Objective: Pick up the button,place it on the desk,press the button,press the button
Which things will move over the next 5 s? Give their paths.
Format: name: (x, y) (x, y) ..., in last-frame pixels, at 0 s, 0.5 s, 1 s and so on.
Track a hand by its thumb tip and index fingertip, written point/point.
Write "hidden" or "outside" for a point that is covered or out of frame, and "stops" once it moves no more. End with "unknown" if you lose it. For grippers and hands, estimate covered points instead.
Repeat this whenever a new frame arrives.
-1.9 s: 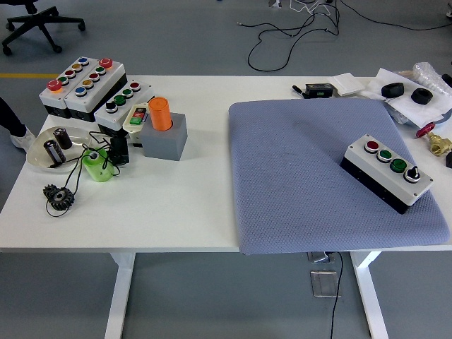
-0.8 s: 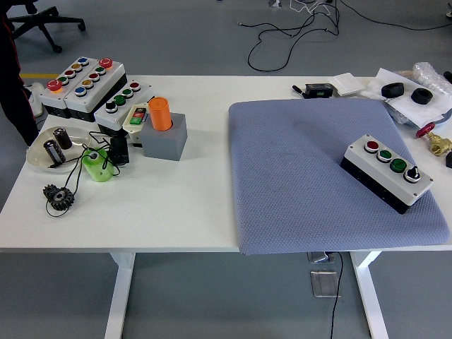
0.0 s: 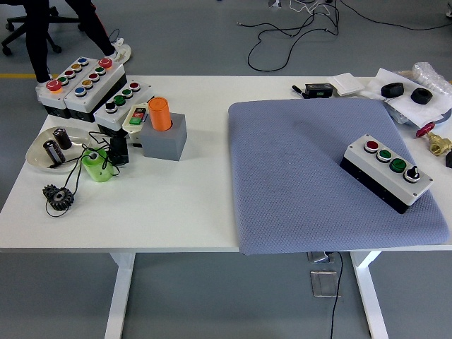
white and black four-button control box: (386, 173) (386, 173) (386, 173) (382, 174) (386, 173) (386, 172) (387, 172) (395, 172) (373, 146) (327, 184) (333, 185)
five-fingered robot hand: outside (391, 113)/(410, 86) (371, 163)/(389, 120) (369, 171)/(388, 129) (367, 170)/(386, 128) (363, 174)/(382, 132) (367, 178)/(383, 138) (376, 182)/(392, 141) (355, 160)/(371, 114) (315, 207)/(302, 159) (322, 206)/(308, 161)

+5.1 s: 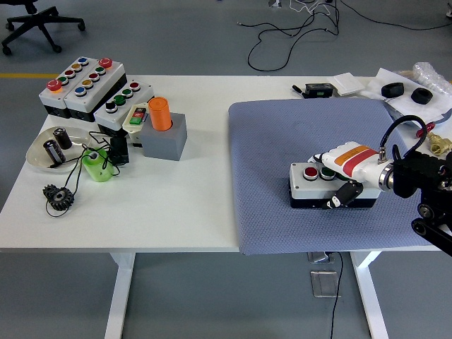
white and black four-button control box: (335, 185) (340, 189) (344, 193) stops
five-fingered robot hand: (323, 206)/(309, 161) (333, 210)/(314, 167) (337, 215)/(313, 171) (339, 205)/(310, 158) (339, 190)/(318, 139) (357, 163)/(344, 119) (360, 185)/(341, 169) (357, 190)/(339, 174) (358, 192)/(342, 174) (359, 196)/(343, 177) (353, 183)/(335, 168)

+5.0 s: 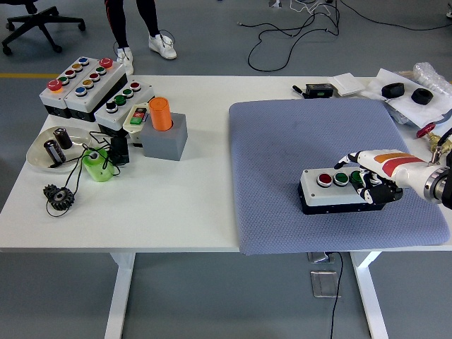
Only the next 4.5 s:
five-fingered robot hand: (353, 183)/(335, 168) (343, 189)/(325, 175) (343, 198)/(325, 181) (368, 128)/(360, 99) outside outside outside outside outside outside

